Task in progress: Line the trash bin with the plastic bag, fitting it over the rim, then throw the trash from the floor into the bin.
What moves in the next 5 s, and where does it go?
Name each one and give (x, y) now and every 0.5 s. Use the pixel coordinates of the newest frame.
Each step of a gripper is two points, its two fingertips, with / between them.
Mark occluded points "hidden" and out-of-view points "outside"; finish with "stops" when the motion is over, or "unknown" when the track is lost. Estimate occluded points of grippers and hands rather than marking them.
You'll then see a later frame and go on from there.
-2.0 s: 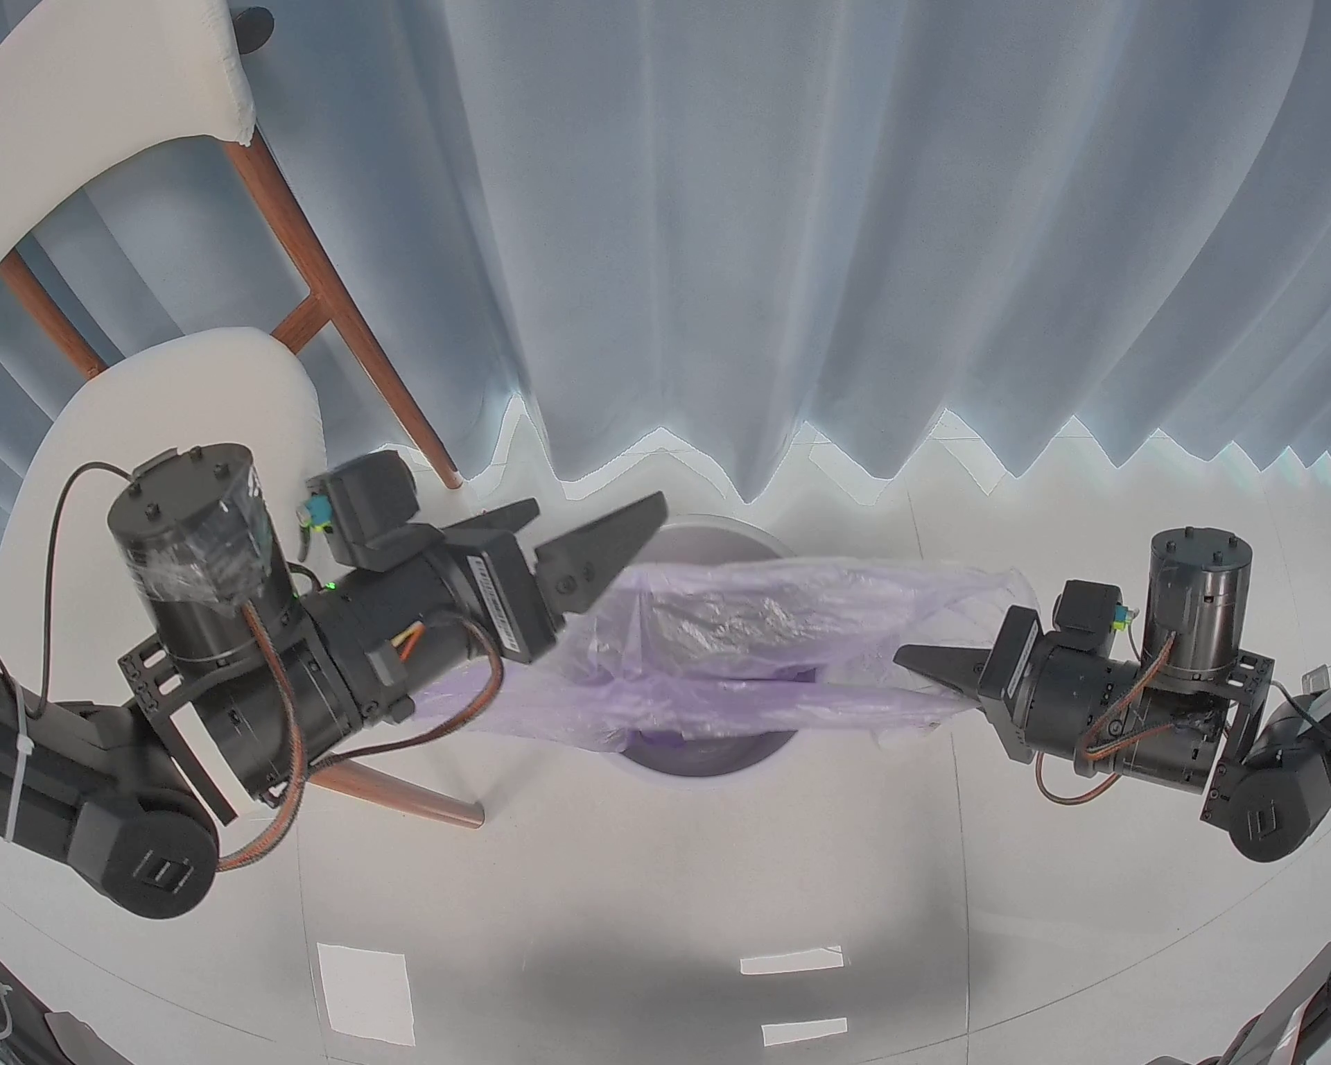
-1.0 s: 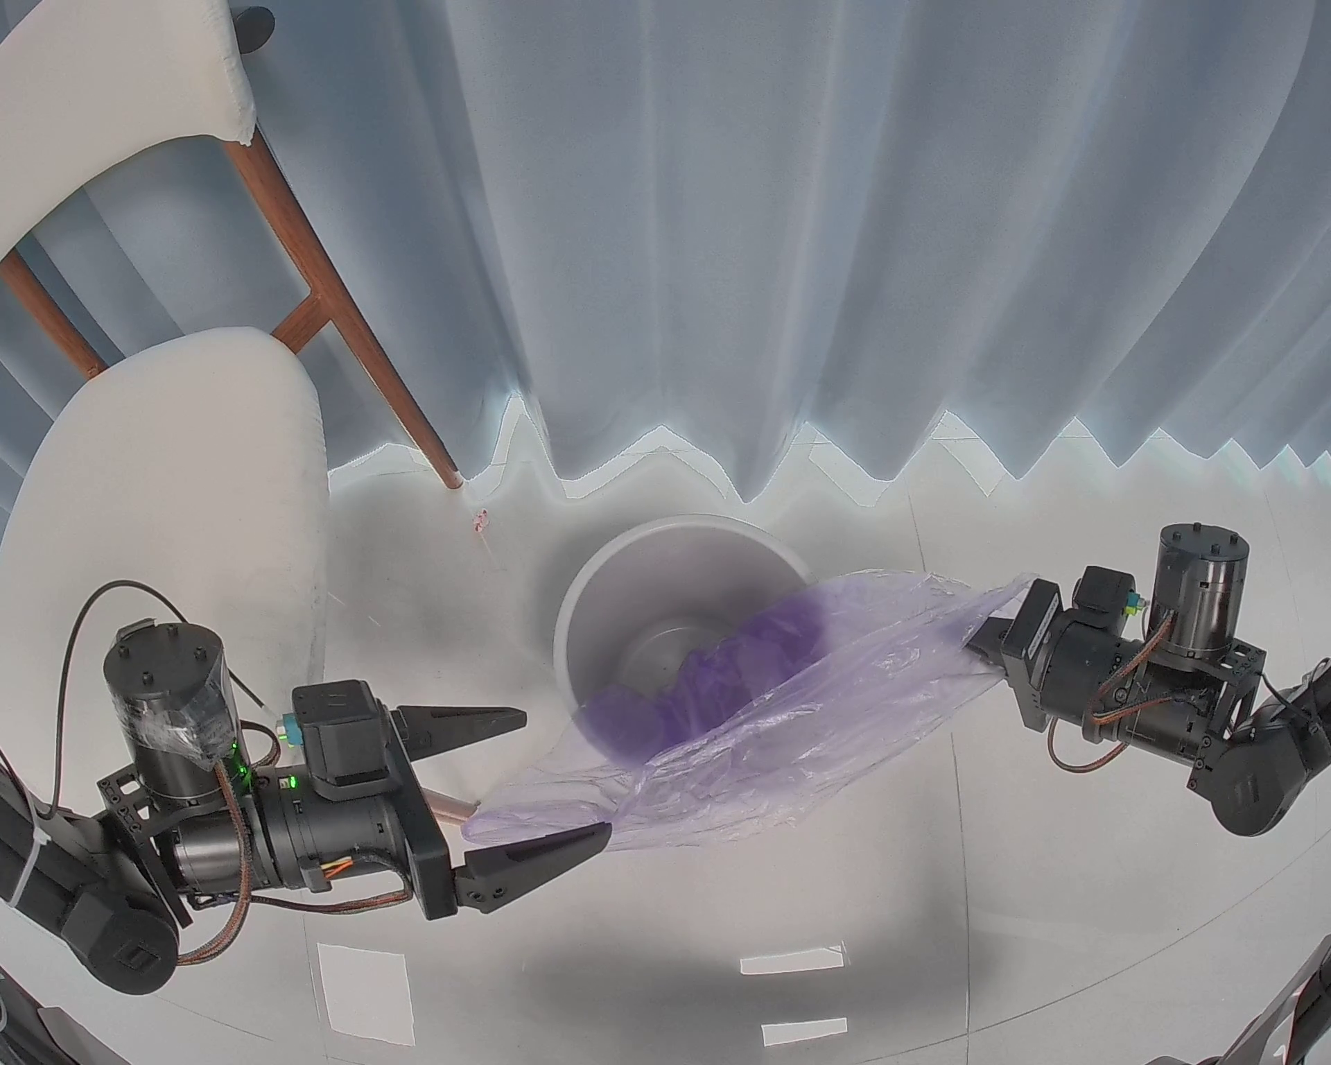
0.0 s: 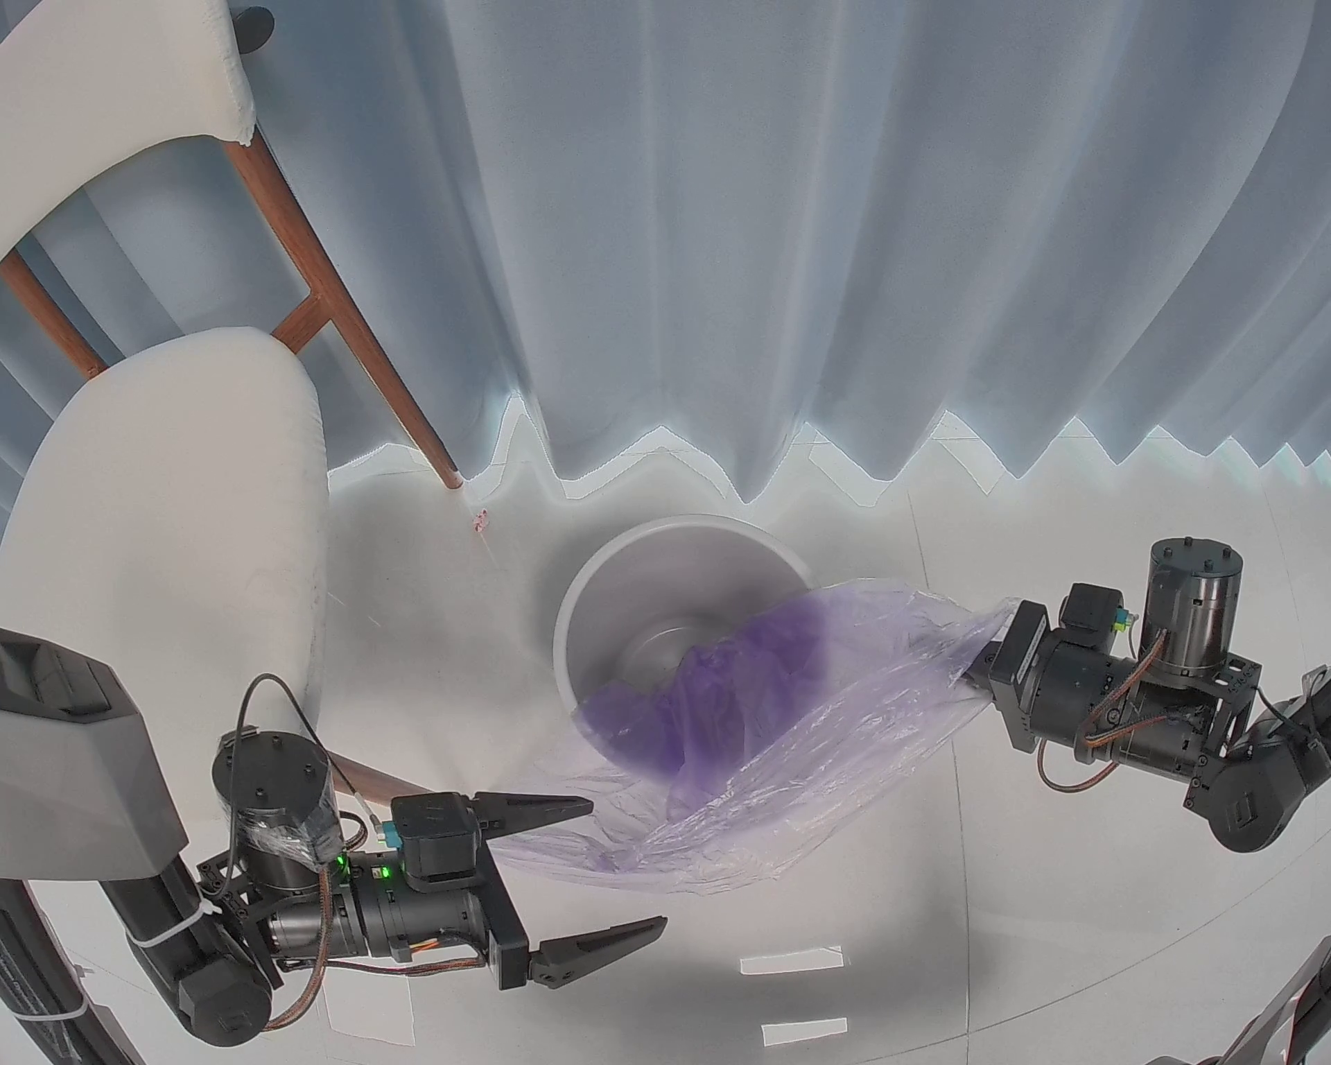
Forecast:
purple plastic bag: (761, 736) (759, 740) (762, 746) (779, 735) (765, 737) (735, 777) (728, 801) (732, 801) (740, 803) (751, 805) (757, 804)
robot's left gripper: (589, 806)/(658, 920) (583, 800)/(654, 903) (571, 759)/(653, 846) (553, 742)/(635, 820) (603, 733)/(608, 737) (582, 706)/(587, 710) (587, 671)/(592, 675) (607, 654)/(612, 657) (619, 639)/(624, 641) (665, 613)/(669, 612) (681, 613)/(685, 612)
robot's right gripper: (920, 653)/(922, 657) (918, 659)/(920, 663) (904, 670)/(907, 674) (931, 636)/(933, 640) (929, 641)/(931, 645) (909, 718)/(912, 719) (905, 732)/(908, 734) (906, 733)/(909, 735) (904, 735)/(907, 737) (902, 732)/(905, 734) (917, 706)/(919, 709)

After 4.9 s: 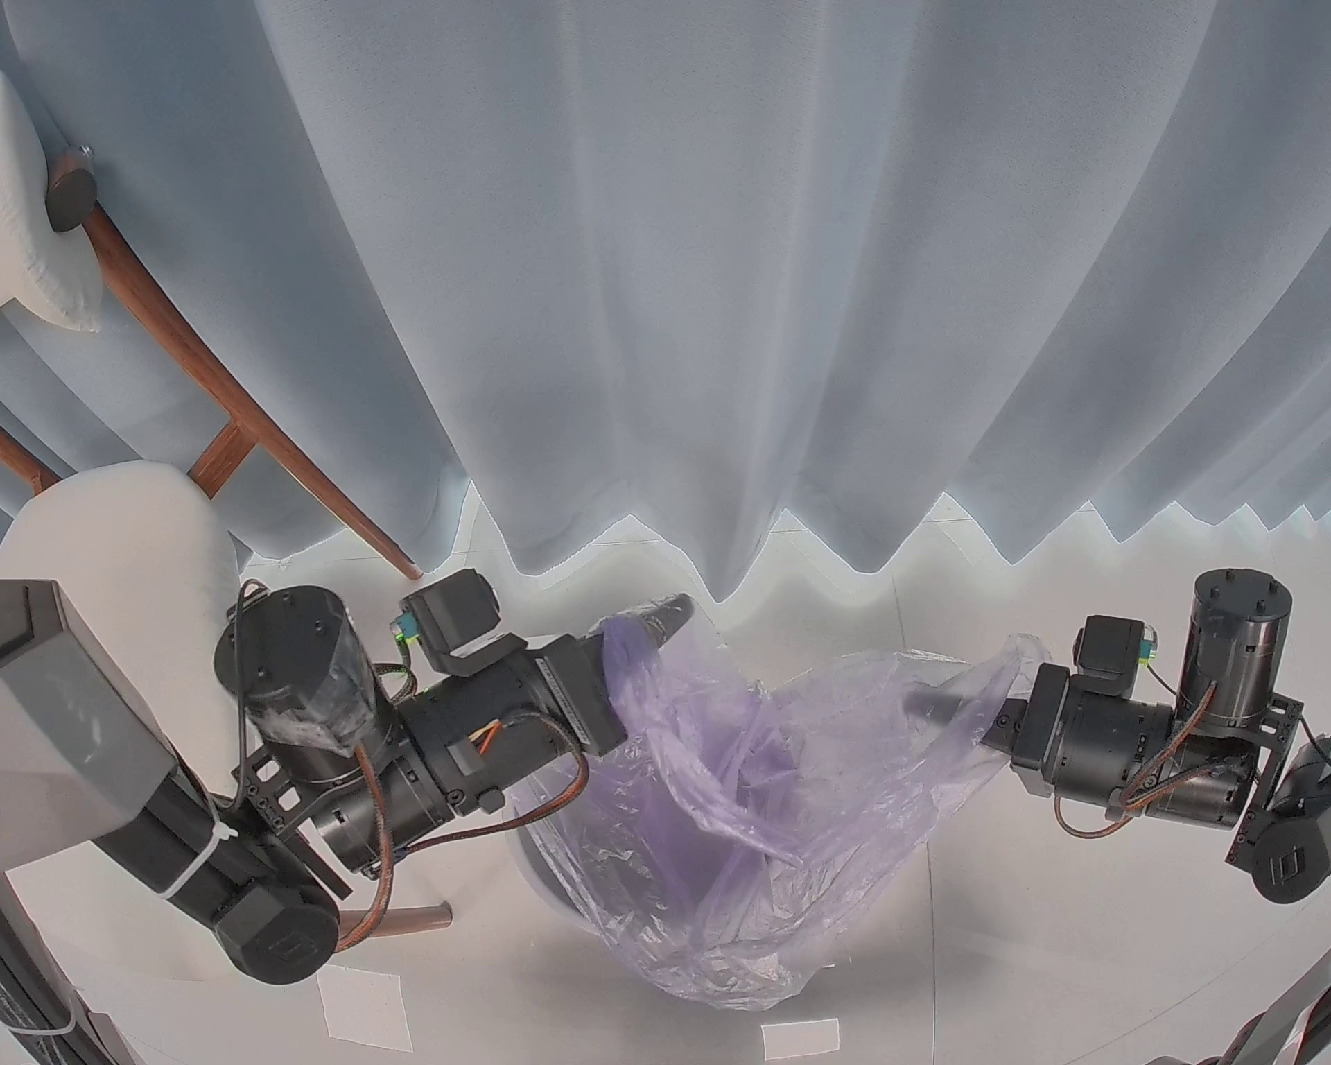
purple plastic bag: (759, 803) (749, 807) (728, 776) (707, 745) (703, 655) (682, 661) (669, 684) (655, 707) (657, 724) (655, 732) (652, 746)
robot's left gripper: (679, 608)/(683, 607) (645, 669)/(650, 668) (589, 702)/(595, 703) (552, 665)/(558, 665) (532, 639)/(537, 639) (502, 636)/(507, 635) (487, 664)/(491, 663) (470, 707)/(475, 706) (479, 731)/(484, 731) (464, 750)/(470, 751) (464, 773)/(469, 774)
robot's right gripper: (914, 711)/(917, 713) (921, 693)/(923, 696) (926, 712)/(929, 715) (920, 633)/(923, 637) (926, 559)/(929, 562) (886, 544)/(889, 548) (833, 548)/(836, 552) (818, 625)/(822, 628) (828, 665)/(831, 668) (827, 690)/(831, 693) (833, 683)/(837, 686)

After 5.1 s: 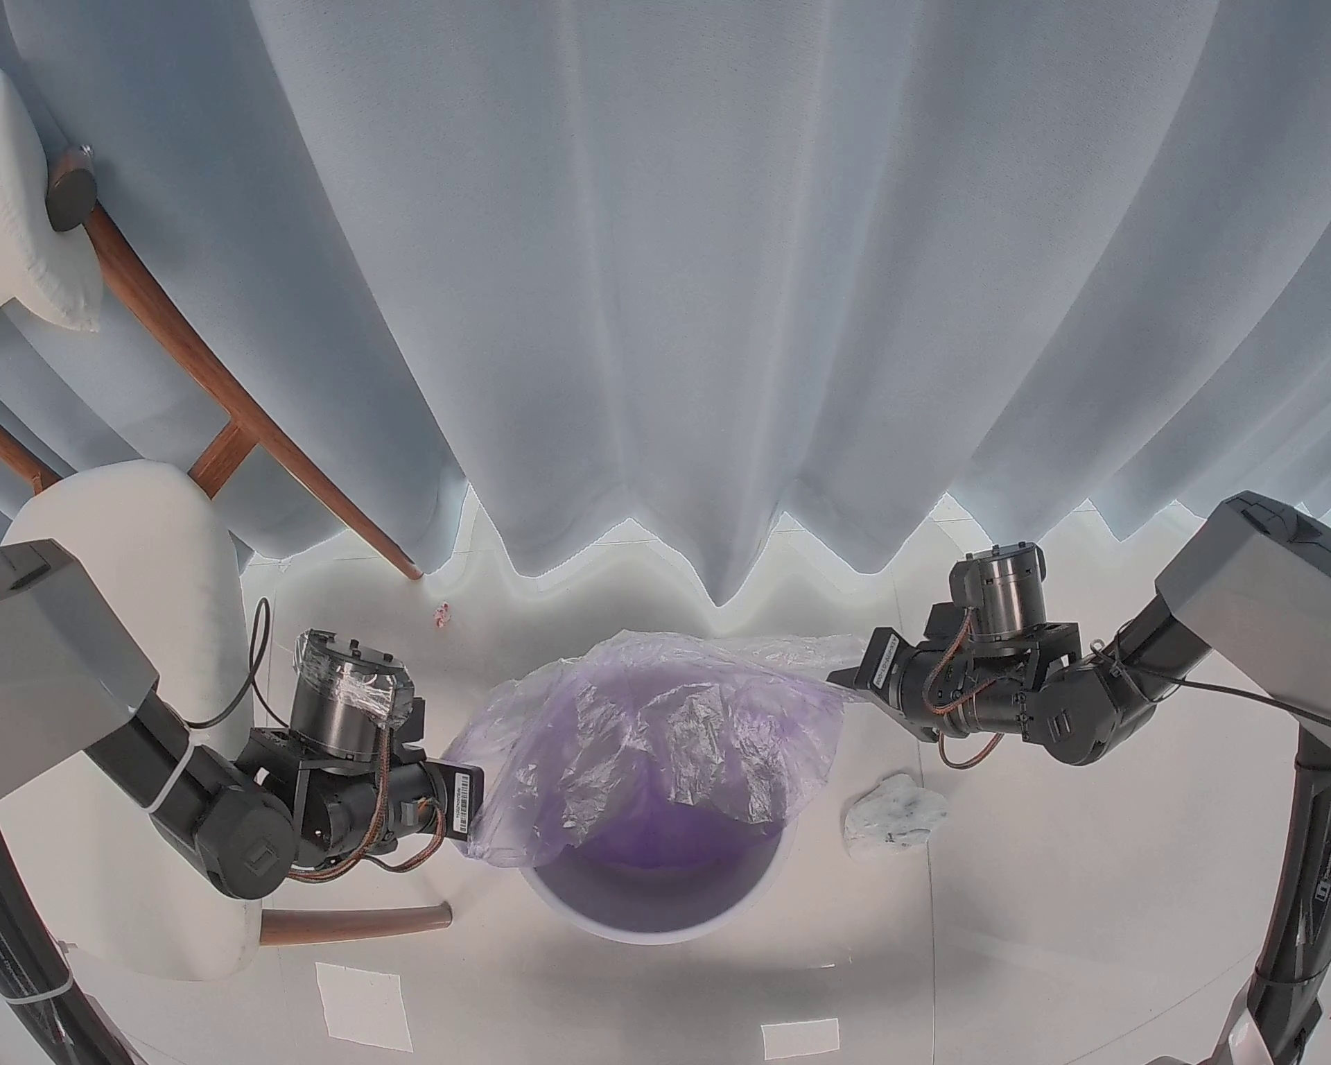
robot's right gripper: (833, 686)/(837, 689) (836, 680)/(839, 683) (814, 639)/(865, 696) (838, 589)/(890, 676) (826, 581)/(885, 682) (773, 597)/(845, 693) (645, 609)/(728, 704) (633, 645)/(725, 734) (638, 652)/(734, 731) (619, 619)/(713, 701) (570, 650)/(675, 729)

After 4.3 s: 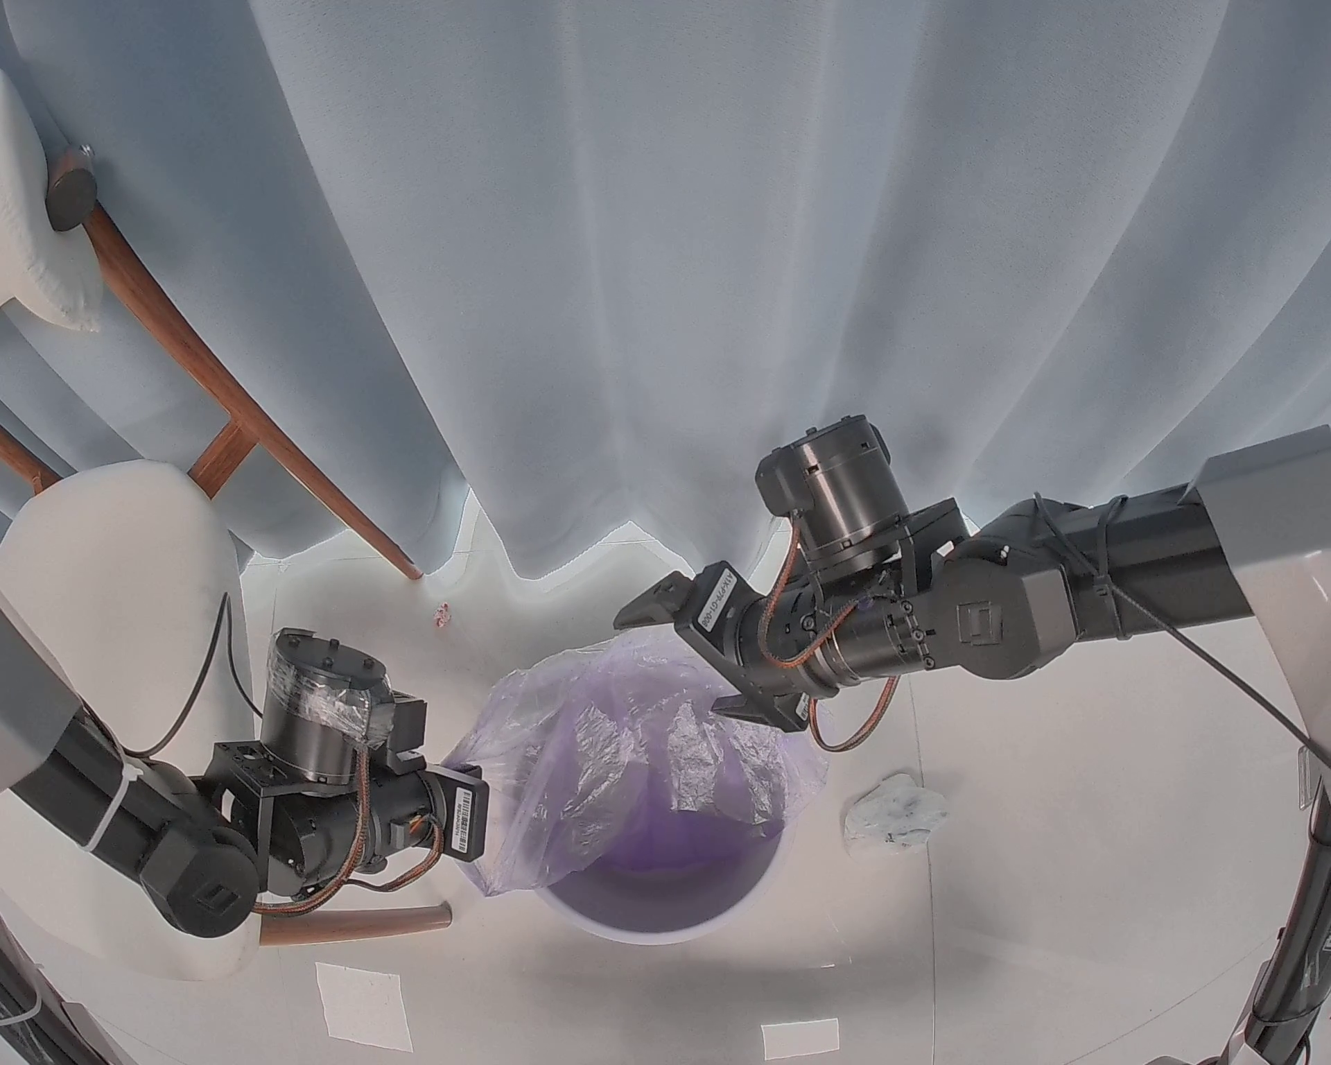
purple plastic bag: (638, 757) (638, 757) (638, 757) (638, 757) (642, 747) (646, 736) (653, 725) (672, 711) (691, 731) stops
robot's left gripper: (471, 772)/(476, 774) (479, 761)/(485, 763) (482, 765)/(488, 767) (483, 771)/(489, 773) (474, 763)/(480, 765) (455, 761)/(461, 763) (459, 754)/(465, 756) (447, 727)/(453, 728) (457, 763)/(463, 765) (454, 750)/(459, 752) (463, 732)/(469, 733)
robot's right gripper: (625, 631)/(720, 712) (586, 659)/(689, 737) (569, 618)/(671, 699) (601, 633)/(653, 673) (639, 680)/(645, 684) (707, 723)/(713, 727) (738, 745)/(744, 750) (795, 837)/(800, 841) (840, 901)/(845, 903) (830, 892)/(835, 894) (826, 866)/(831, 869)

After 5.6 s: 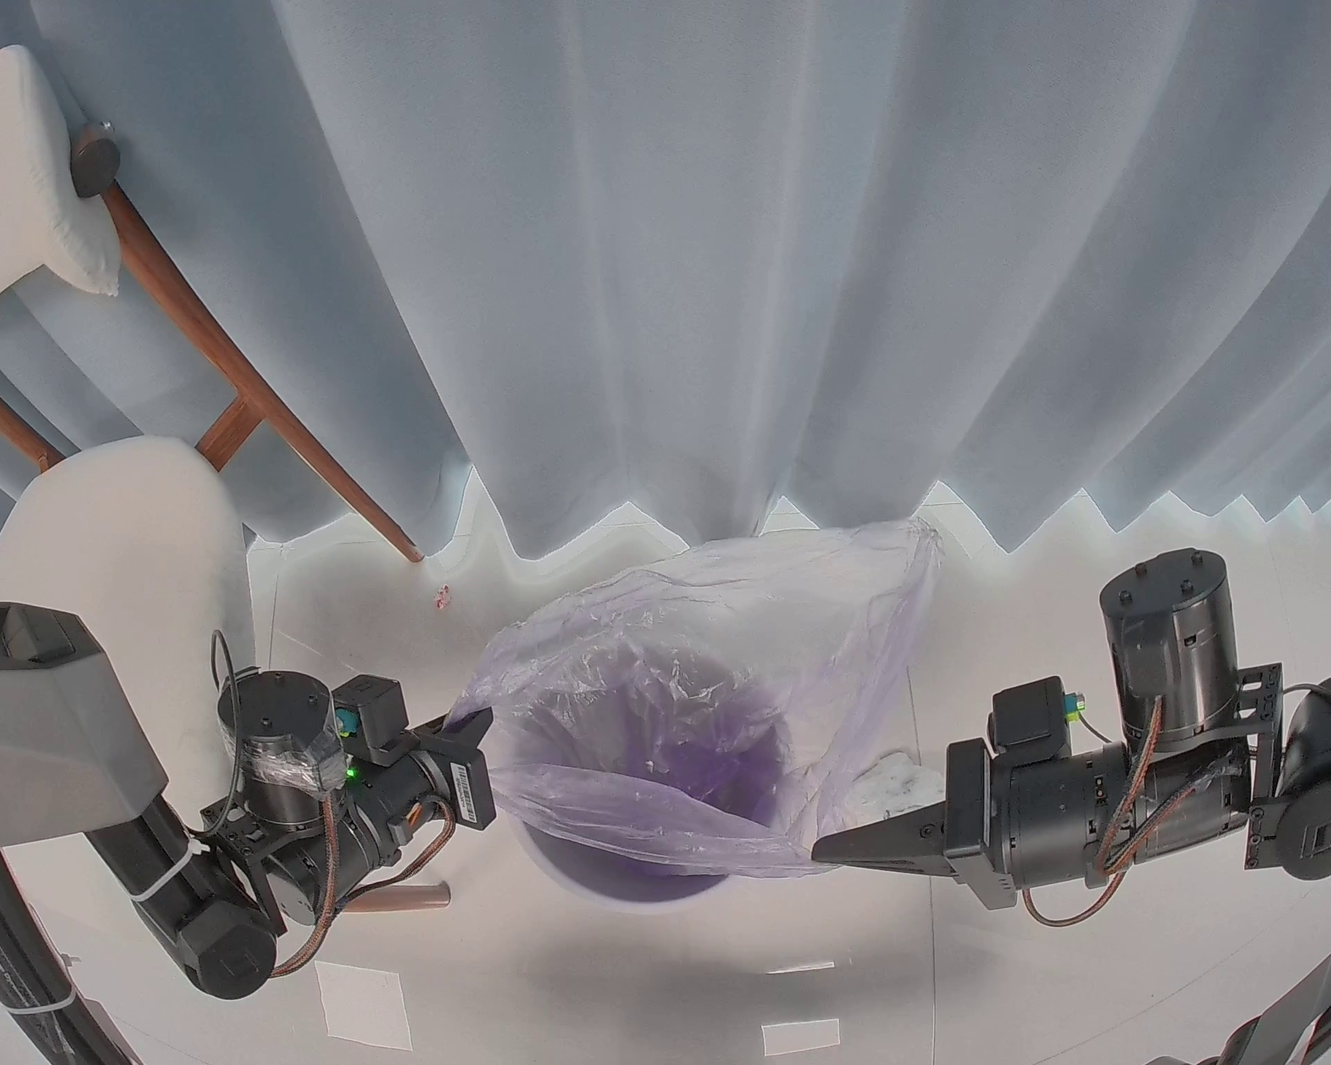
purple plastic bag: (703, 699) (695, 630) (692, 582) (681, 543) (645, 549) (636, 564) (645, 595) (649, 619) stops
robot's left gripper: (481, 710)/(487, 712) (465, 671)/(471, 672) (468, 643)/(473, 643) (475, 613)/(480, 613) (442, 591)/(447, 591) (438, 637)/(443, 637) (474, 709)/(480, 710) (484, 722)/(489, 722) (496, 693)/(501, 694) (502, 732)/(507, 732) (505, 736)/(518, 737)
robot's right gripper: (824, 859)/(828, 862) (823, 838)/(827, 842) (873, 684)/(876, 688) (843, 589)/(846, 594) (772, 493)/(776, 498) (772, 609)/(776, 613) (817, 707)/(821, 710) (826, 754)/(831, 757) (830, 754)/(834, 757) (802, 739)/(871, 791) (811, 740)/(881, 795)

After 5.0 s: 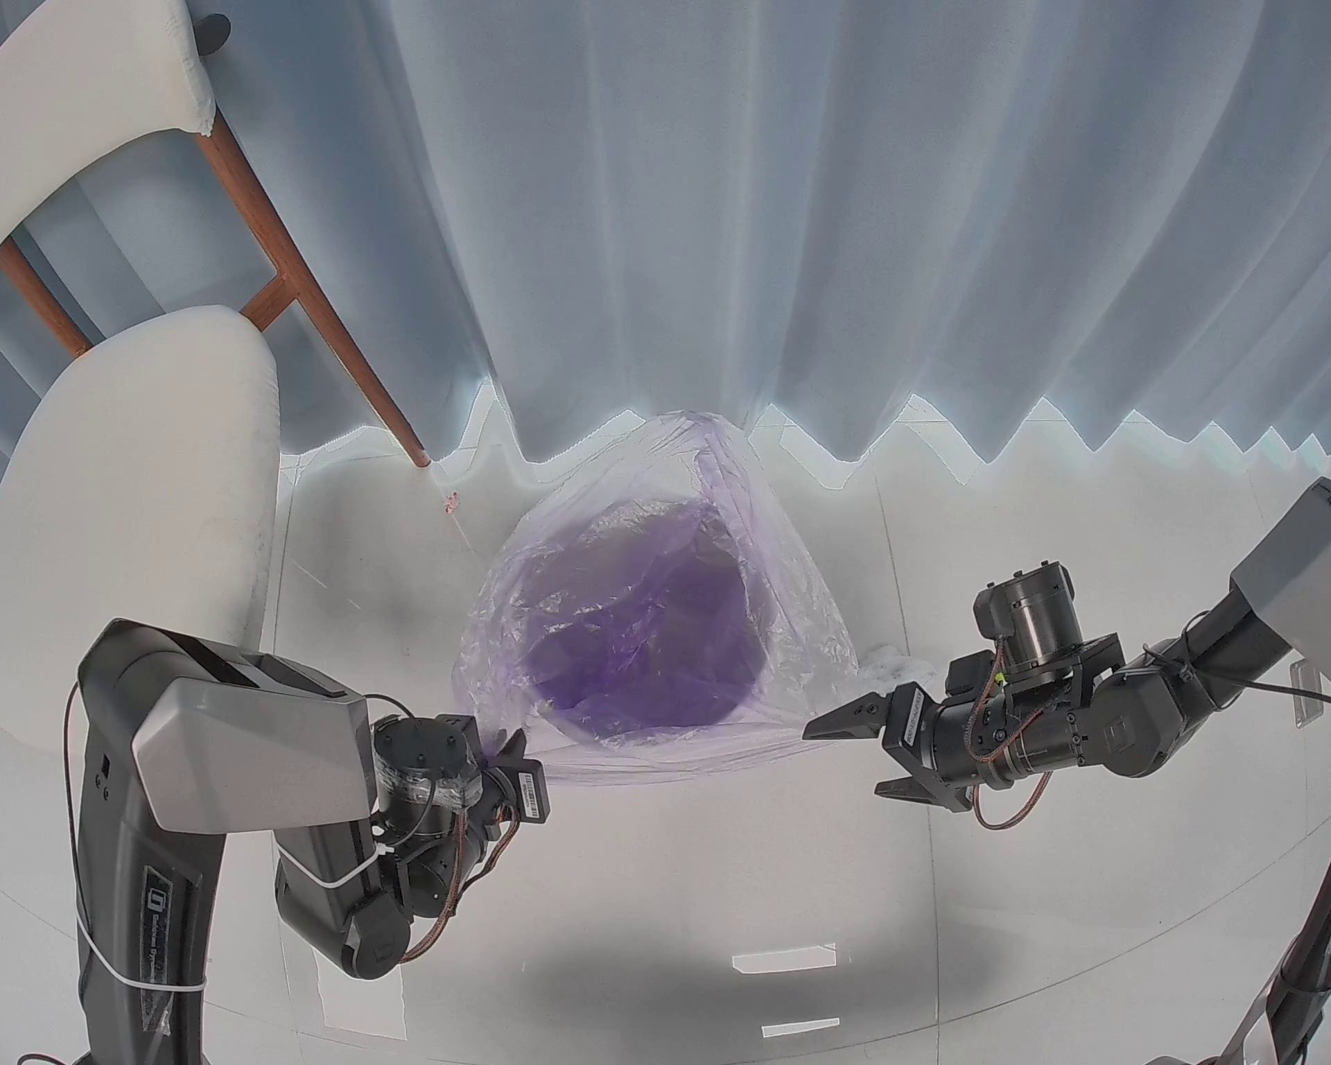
purple plastic bag: (653, 618) (655, 618) (657, 618) (657, 618) (657, 618) (657, 618) (657, 618) (657, 618) (656, 615) (664, 619) (686, 632)
robot's left gripper: (505, 736)/(518, 737) (465, 745)/(573, 760) (434, 668)/(551, 673) (449, 655)/(544, 663) (425, 568)/(530, 583) (465, 515)/(559, 563) (511, 492)/(595, 547) (543, 473)/(621, 520) (585, 485)/(589, 487) (587, 467)/(591, 469) (611, 500)/(616, 502)
robot's right gripper: (811, 740)/(881, 795) (833, 742)/(908, 779) (861, 682)/(928, 680) (888, 650)/(948, 629) (875, 645)/(940, 631) (811, 627)/(888, 616) (776, 605)/(856, 590) (768, 604)/(847, 589) (803, 602)/(808, 601) (805, 598)/(810, 598) (860, 573)/(864, 573)

